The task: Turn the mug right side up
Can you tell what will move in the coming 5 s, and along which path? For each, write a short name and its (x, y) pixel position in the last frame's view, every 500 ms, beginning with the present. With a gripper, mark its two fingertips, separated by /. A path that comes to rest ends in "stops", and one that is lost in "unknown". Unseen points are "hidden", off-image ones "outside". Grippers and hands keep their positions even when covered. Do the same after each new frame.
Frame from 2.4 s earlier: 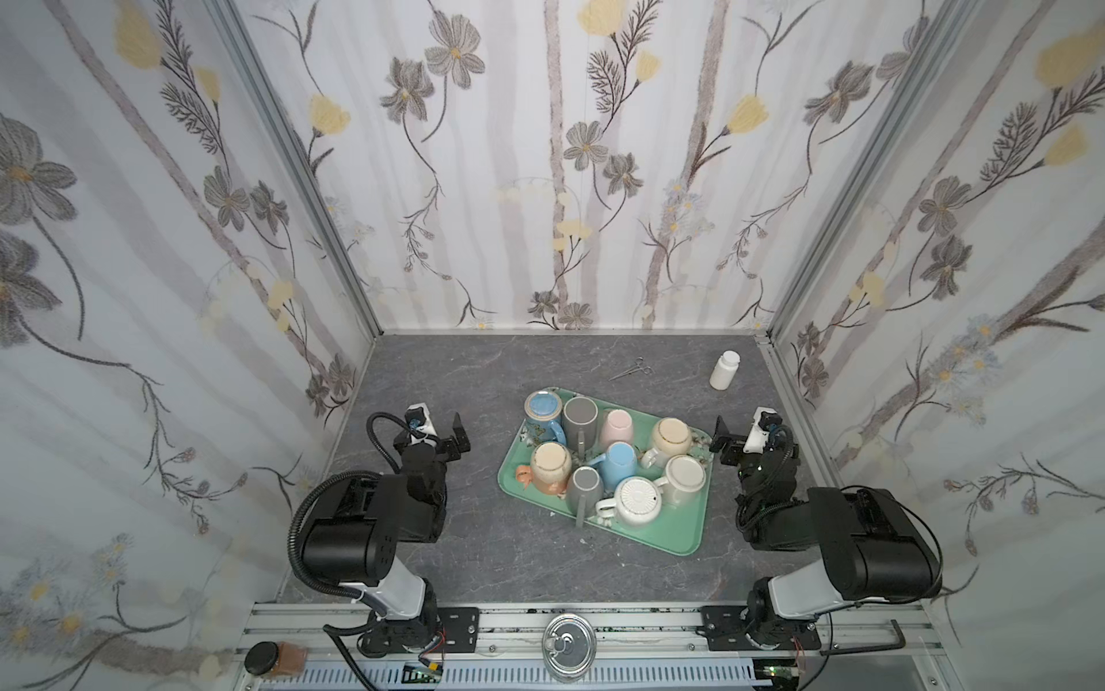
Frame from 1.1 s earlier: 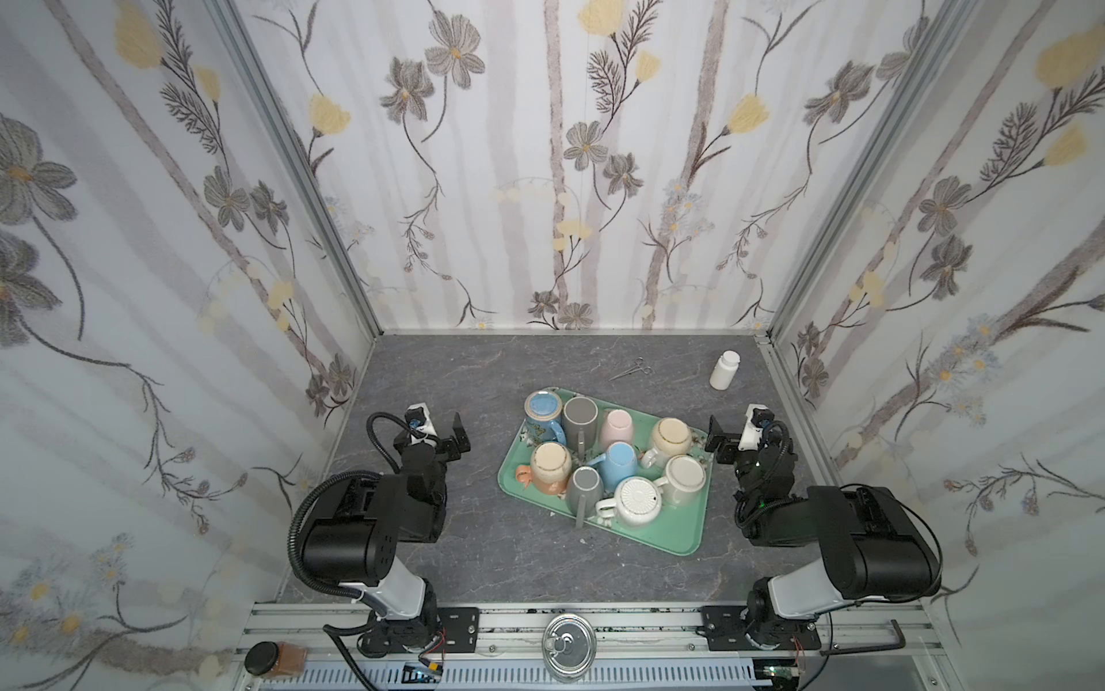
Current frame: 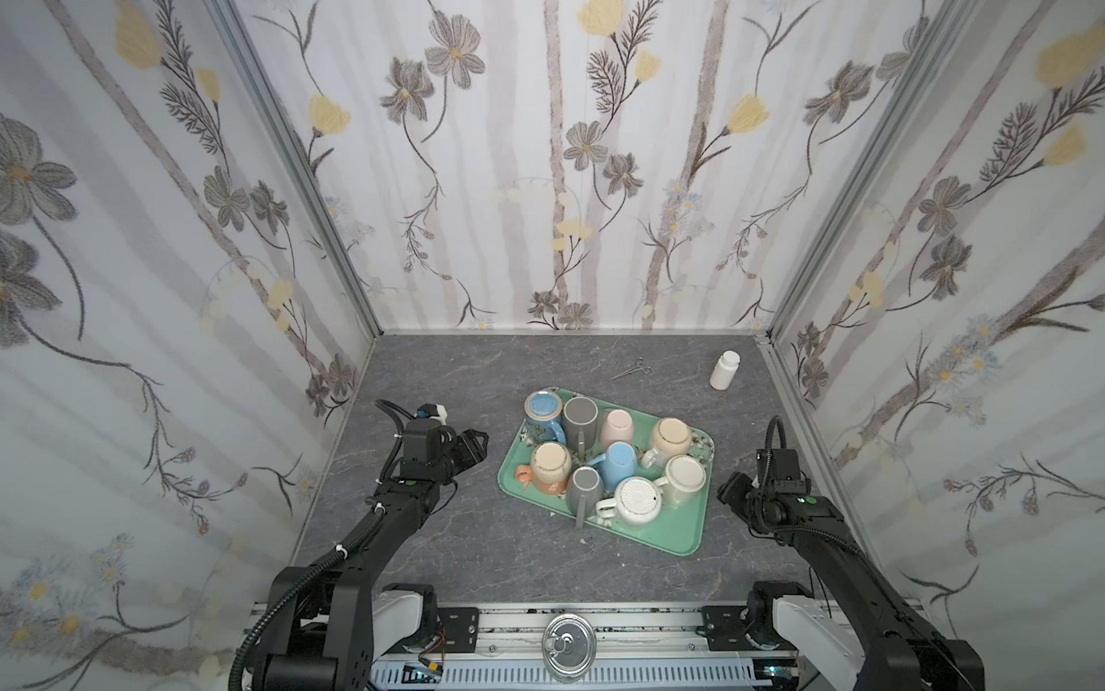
green tray: (606, 472) (606, 472) (598, 464) (572, 450) (520, 419) (477, 401) stops
wide white mug: (635, 501) (635, 501) (625, 495) (597, 478) (544, 442) (506, 421) (501, 418) (502, 418) (504, 417) (513, 412) (516, 411)
white mug with red interior: (682, 479) (682, 479) (672, 473) (644, 459) (586, 420) (542, 394) stops
slim grey mug: (584, 492) (584, 492) (574, 485) (550, 469) (499, 439) (461, 423) (456, 422) (456, 422) hidden hidden hidden
blue patterned mug: (544, 416) (544, 416) (536, 410) (512, 396) (458, 377) (412, 370) stops
tall dark grey mug: (580, 425) (580, 425) (572, 419) (548, 406) (493, 383) (446, 371) stops
pink mug: (616, 430) (616, 430) (608, 425) (584, 412) (529, 384) (483, 368) stops
beige mug: (670, 441) (670, 441) (661, 435) (635, 421) (576, 388) (529, 367) stops
cream and peach mug: (549, 466) (549, 466) (541, 460) (517, 446) (466, 423) (426, 412) stops
light blue mug: (616, 465) (616, 465) (608, 458) (583, 443) (529, 414) (487, 394) (482, 392) (482, 392) (482, 392) hidden hidden
left gripper: (482, 432)/(487, 446) (499, 454)/(502, 463) (500, 461)/(501, 468) (481, 458)/(483, 465) (459, 449)/(461, 456) (436, 441)/(438, 448) (421, 429)/(431, 437) (472, 412)/(481, 423) (487, 420)/(499, 430) (493, 423)/(508, 433) (492, 423)/(508, 432)
right gripper: (720, 496)/(734, 475) (705, 502)/(711, 490) (688, 499)/(691, 492) (658, 482)/(661, 475) (603, 440)/(607, 433) (561, 410)/(565, 403) (556, 390)/(561, 375) (578, 417)/(584, 400) (592, 445)/(599, 430) (603, 454)/(610, 438) (606, 454)/(613, 439)

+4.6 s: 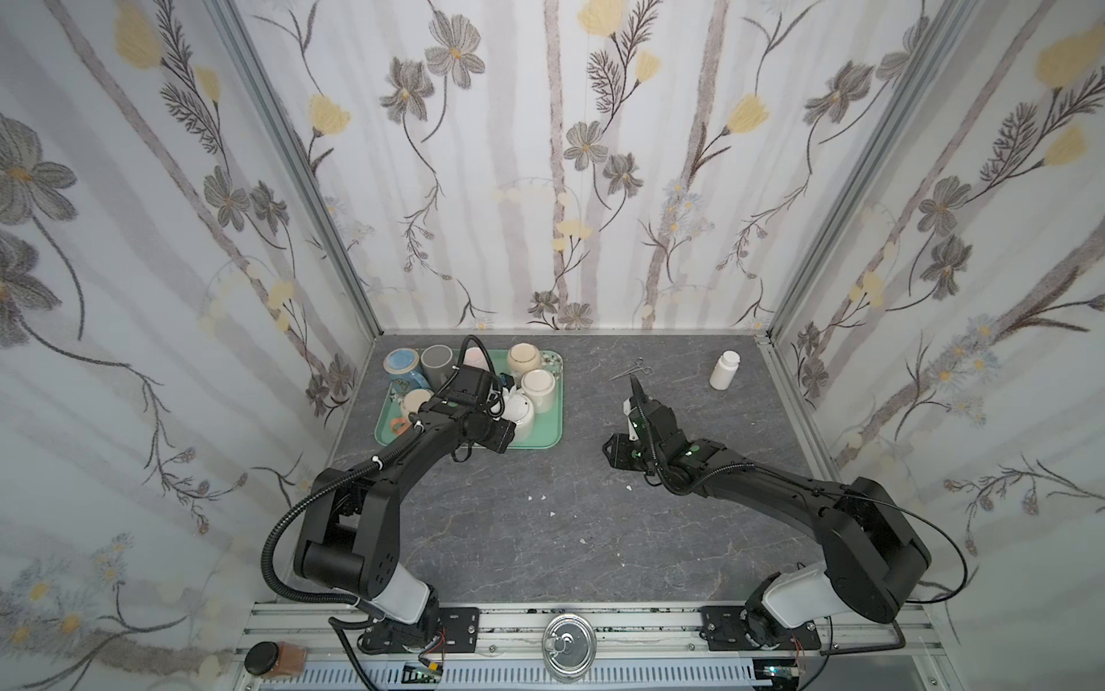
wide white mug: (514, 411) (516, 411) (516, 413) (518, 415) (516, 420) (511, 415) (520, 390) (537, 365) (552, 346) (552, 344) (612, 339)
left gripper: (494, 423)/(509, 434) (492, 423)/(508, 432) (495, 423)/(511, 432) (494, 425)/(509, 434) (494, 430)/(504, 437) (495, 432)/(502, 435) (508, 416)/(513, 422) (526, 392)/(530, 397) (540, 376)/(543, 381) (542, 373)/(546, 378) (545, 375)/(552, 383)
right gripper: (604, 454)/(611, 439) (606, 454)/(613, 439) (608, 465)/(615, 451) (610, 465)/(616, 451) (616, 465)/(623, 451) (628, 456)/(632, 442) (594, 441)/(597, 432) (575, 412)/(579, 403) (559, 387)/(564, 378) (554, 377)/(558, 372) (611, 370)/(614, 365)

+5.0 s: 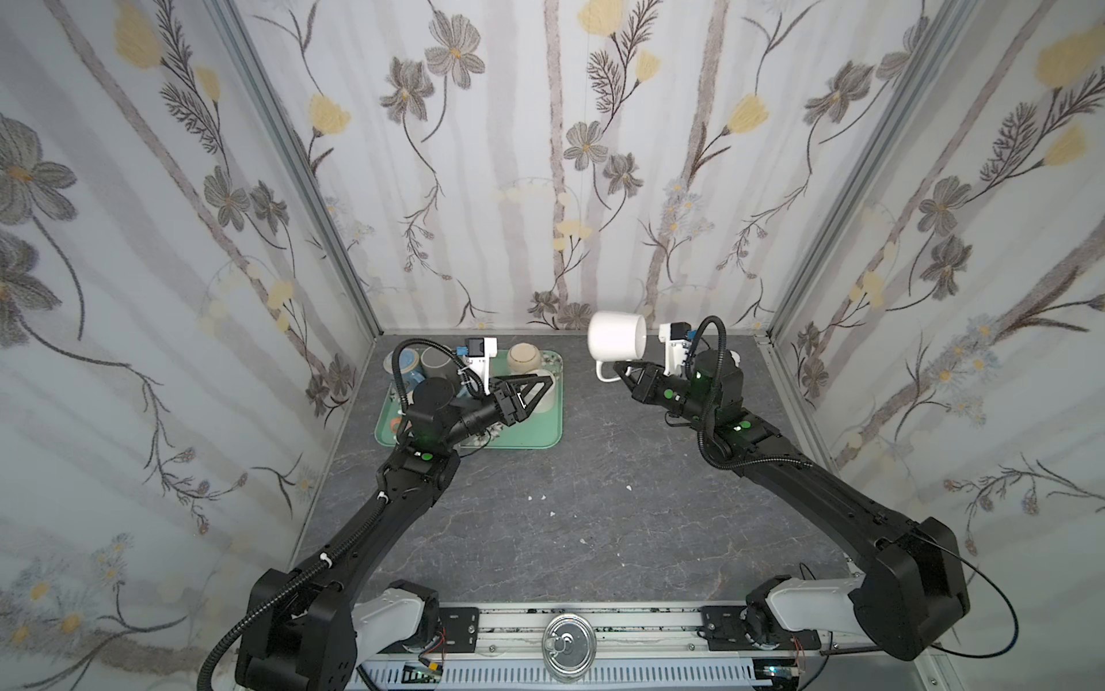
wide white mug: (616, 339) (663, 370) (691, 390) stops
left gripper: (546, 375)/(552, 384) (581, 389)/(587, 399) (591, 395)/(595, 407) (562, 388)/(562, 406) (531, 390)/(529, 411) (521, 394)/(517, 414) (527, 396)/(520, 414) (531, 401)/(523, 415) stops
right gripper: (615, 370)/(618, 365) (662, 396)/(667, 391) (689, 411)/(697, 408) (687, 410)/(700, 409) (661, 416)/(670, 405) (636, 425)/(643, 410) (630, 428)/(639, 414) (630, 429)/(638, 415) (621, 440)/(629, 427) (601, 447)/(608, 435) (589, 447)/(597, 435)

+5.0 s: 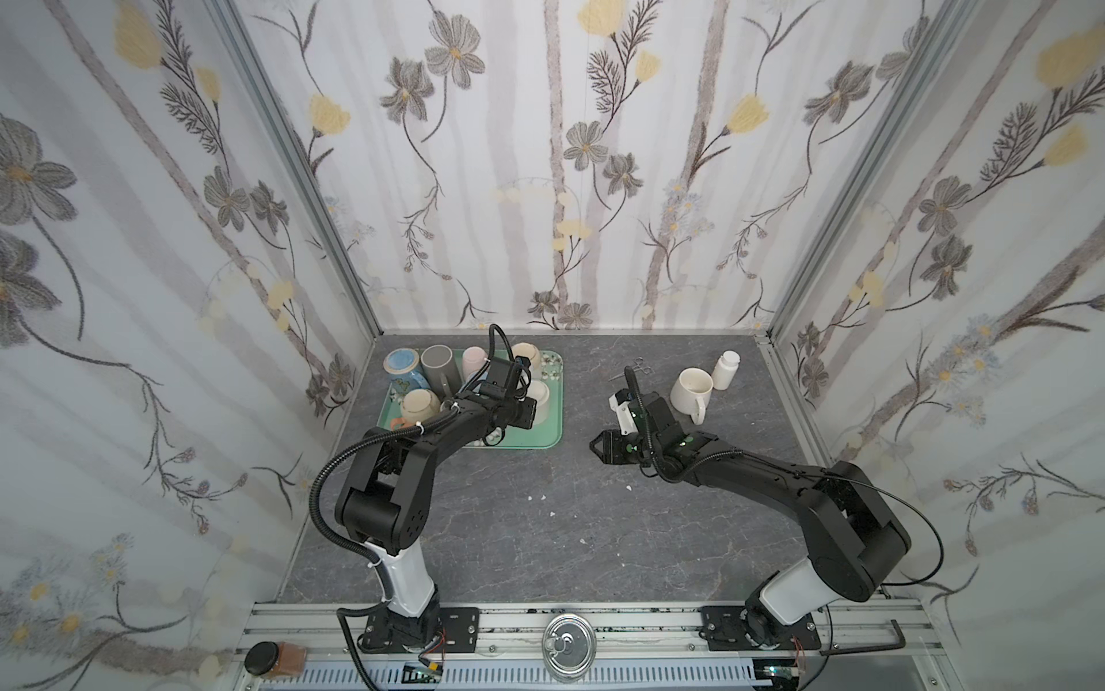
white mug with red interior: (533, 403) (533, 401) (532, 396) (538, 375) (546, 349) (549, 343) (553, 349) (573, 363) (629, 383) (691, 407) (753, 427)
left gripper: (532, 409)/(525, 422) (532, 411)/(525, 422) (532, 409)/(526, 418) (535, 394)/(534, 401) (539, 374)/(544, 379) (540, 371)/(546, 376) (543, 378)/(547, 384) (551, 390)/(555, 399) (555, 403)/(560, 412) (570, 417)/(575, 425) (585, 423)/(591, 432)
right gripper: (589, 447)/(597, 435) (591, 449)/(597, 437) (594, 445)/(601, 435) (584, 424)/(590, 414) (564, 395)/(569, 386) (548, 383)/(555, 375) (553, 385)/(558, 379) (572, 397)/(575, 392) (623, 414)/(628, 407) (686, 436)/(692, 430) (744, 453)/(751, 447)

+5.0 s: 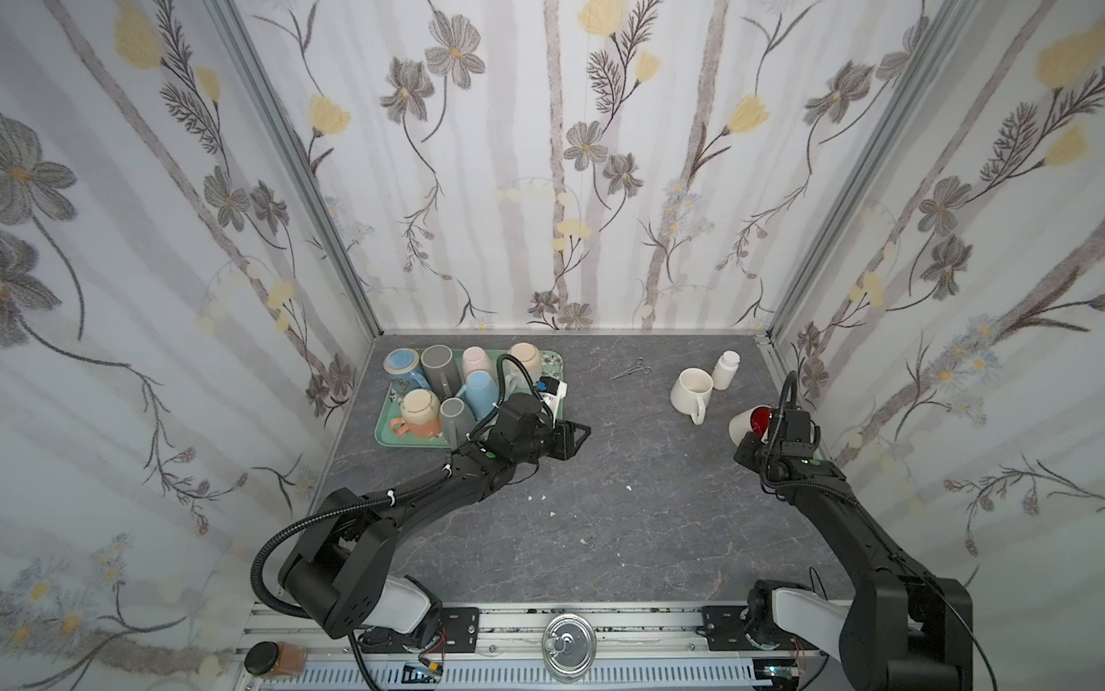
white mug with red interior: (753, 427) (741, 409) (732, 397) stops
slim grey mug: (456, 422) (456, 422) (456, 422) (456, 422) (456, 422) (456, 422) (456, 422) (458, 422) hidden hidden (501, 405)
left gripper: (585, 423)/(591, 432) (589, 423)/(594, 430) (580, 420)/(585, 427) (571, 414)/(577, 422) (526, 414)/(534, 423) (471, 414)/(483, 426) (455, 419)/(468, 430) (464, 423)/(474, 428) (486, 419)/(497, 426) (499, 417)/(509, 424) (511, 411)/(521, 418)
right gripper: (744, 453)/(751, 447) (736, 434)/(742, 429) (727, 420)/(734, 415) (725, 413)/(735, 409) (670, 422)/(680, 415) (601, 437)/(610, 425) (568, 448)/(577, 435) (571, 453)/(579, 439) (576, 454)/(585, 441) (579, 453)/(587, 439) (568, 444)/(576, 431)

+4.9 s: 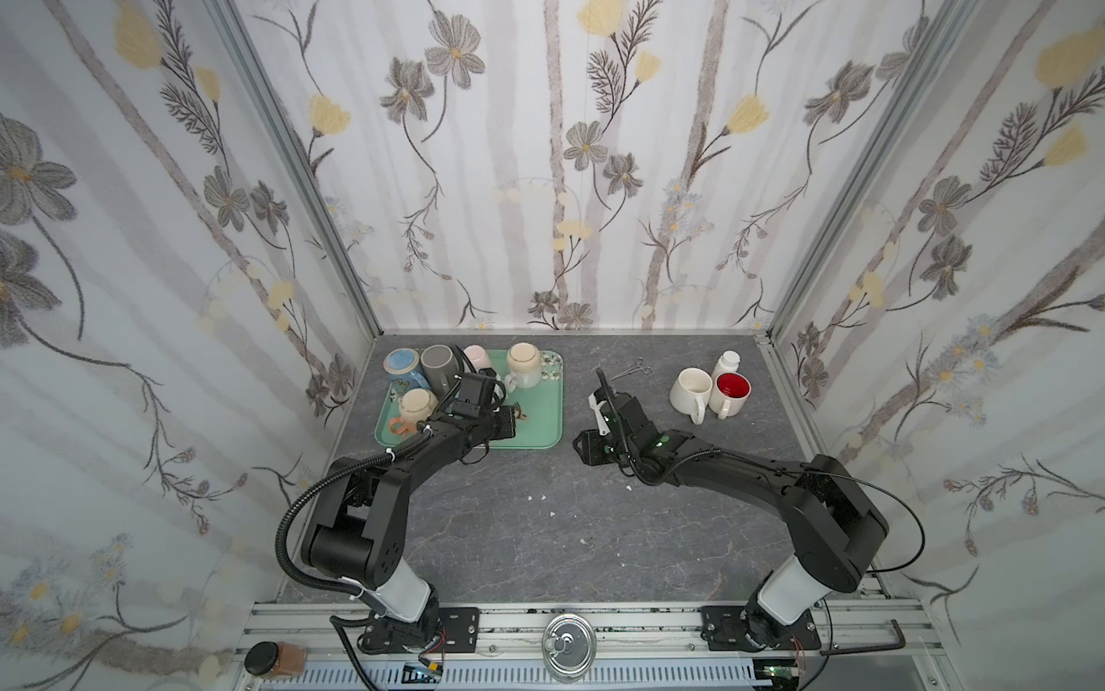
slim grey mug: (495, 406) (521, 399) (531, 400) (530, 405) (527, 407) (521, 409) (519, 409) (519, 406) (519, 404) (518, 401) (512, 384)
left gripper: (506, 413)/(516, 420) (533, 406)/(539, 413) (542, 409)/(549, 416) (537, 412)/(544, 419) (522, 407)/(528, 416) (510, 398)/(515, 414) (513, 406)/(519, 421) (517, 412)/(525, 423) (519, 411)/(526, 421) (521, 410)/(527, 419) (513, 399)/(518, 406)
right gripper: (573, 447)/(582, 434) (547, 430)/(554, 420) (549, 430)/(554, 418) (553, 423)/(558, 411) (547, 418)/(552, 405) (533, 424)/(539, 411) (539, 432)/(546, 420) (550, 434)/(557, 424) (554, 435)/(561, 424) (558, 435)/(565, 425) (556, 424)/(563, 416)

